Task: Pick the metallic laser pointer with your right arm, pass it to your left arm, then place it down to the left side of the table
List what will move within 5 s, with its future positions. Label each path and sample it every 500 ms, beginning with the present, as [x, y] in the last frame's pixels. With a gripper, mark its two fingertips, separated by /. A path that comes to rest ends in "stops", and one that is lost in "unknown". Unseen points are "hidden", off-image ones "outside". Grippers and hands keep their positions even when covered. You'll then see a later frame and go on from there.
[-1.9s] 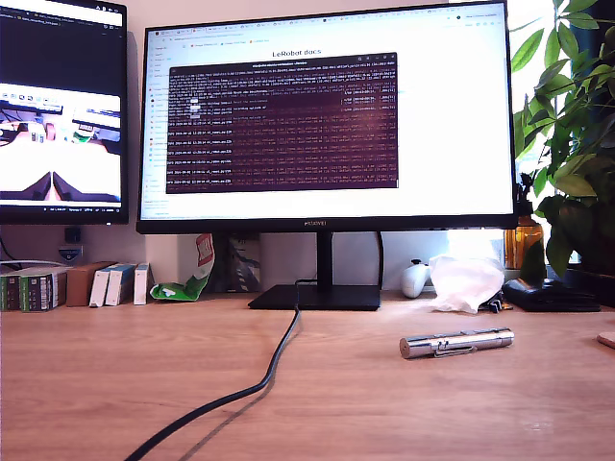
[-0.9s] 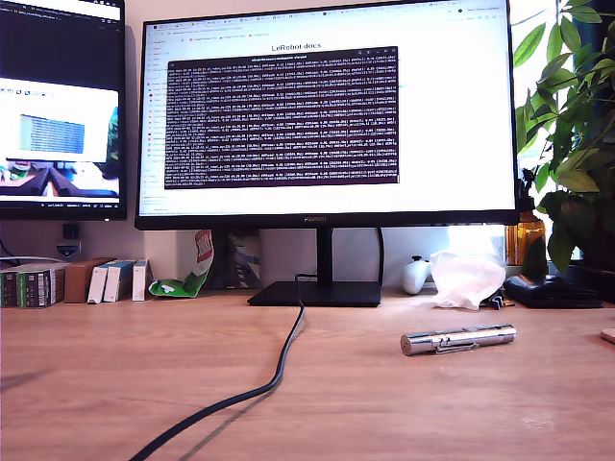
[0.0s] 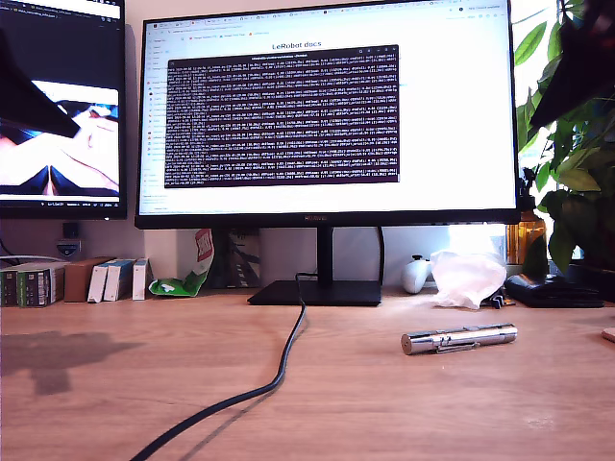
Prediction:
metallic laser pointer: [458, 340] [458, 340] [458, 340] [458, 340] [458, 340] [458, 340] [461, 340] [458, 338] [440, 302] [399, 252] [342, 247]
left gripper: [74, 134]/[79, 128] [116, 198]/[121, 191] [127, 247]/[133, 240] [127, 248]/[133, 240] [129, 247]/[135, 239] [127, 247]/[133, 240] [124, 246]/[130, 239] [126, 242]/[132, 236] [129, 239]/[135, 233] [132, 217]/[140, 210] [152, 199]/[163, 189]
right gripper: [535, 127]/[530, 122] [558, 196]/[553, 192] [515, 244]/[508, 241] [492, 279]/[477, 270] [501, 293]/[479, 277] [498, 324]/[474, 307] [503, 343]/[483, 329] [502, 347]/[489, 335] [483, 317]/[475, 304] [442, 270]/[436, 256] [386, 267]/[380, 252]

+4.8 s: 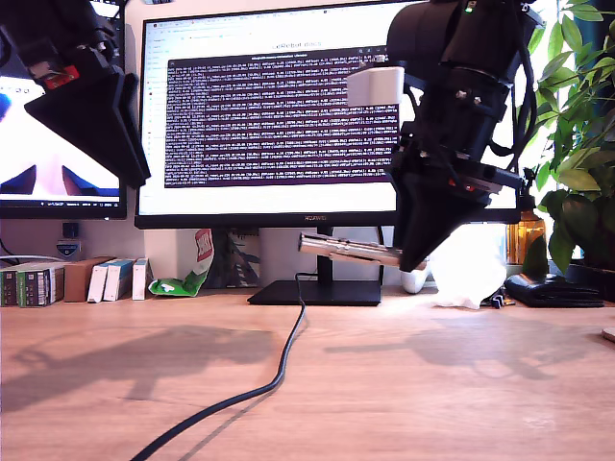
metallic laser pointer: [362, 252] [312, 240] [276, 230] [255, 222] [251, 220] [248, 219] [233, 229] [182, 254] [135, 250] [97, 266] [80, 306]
left gripper: [136, 185]/[147, 176] [174, 220]/[187, 208] [203, 232]/[213, 214] [206, 231]/[216, 206] [208, 227]/[215, 209] [208, 225]/[214, 209] [194, 234]/[200, 219] [137, 257]/[144, 242] [92, 255]/[99, 240] [56, 274]/[63, 258] [39, 316]/[44, 301]
right gripper: [406, 271]/[400, 256] [356, 261]/[350, 246] [319, 254]/[315, 237] [295, 247]/[292, 230] [290, 245]/[287, 229] [288, 244]/[283, 222] [289, 252]/[281, 231] [306, 248]/[300, 240] [328, 243]/[323, 238] stops

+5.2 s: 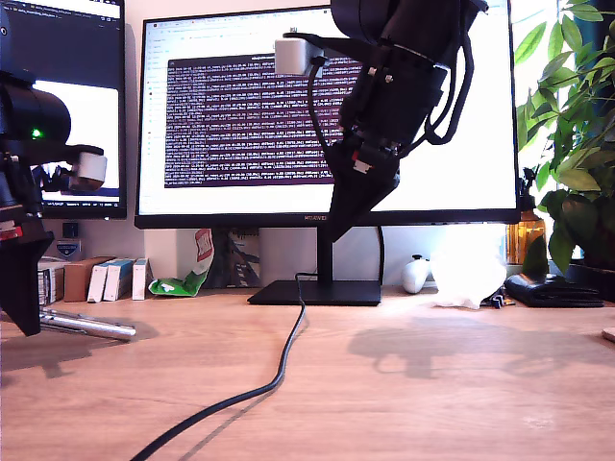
metallic laser pointer: [73, 323] [60, 342] stops
left gripper: [32, 333]/[37, 318] [14, 338]/[0, 344] [28, 224]/[20, 222] [22, 201]/[20, 197] [6, 178]/[11, 172] outside outside outside outside outside outside
right gripper: [331, 241]/[326, 236] [337, 243]/[332, 238] [428, 245]/[422, 240] [504, 209]/[498, 205] [596, 168]/[591, 164] outside outside outside outside outside outside

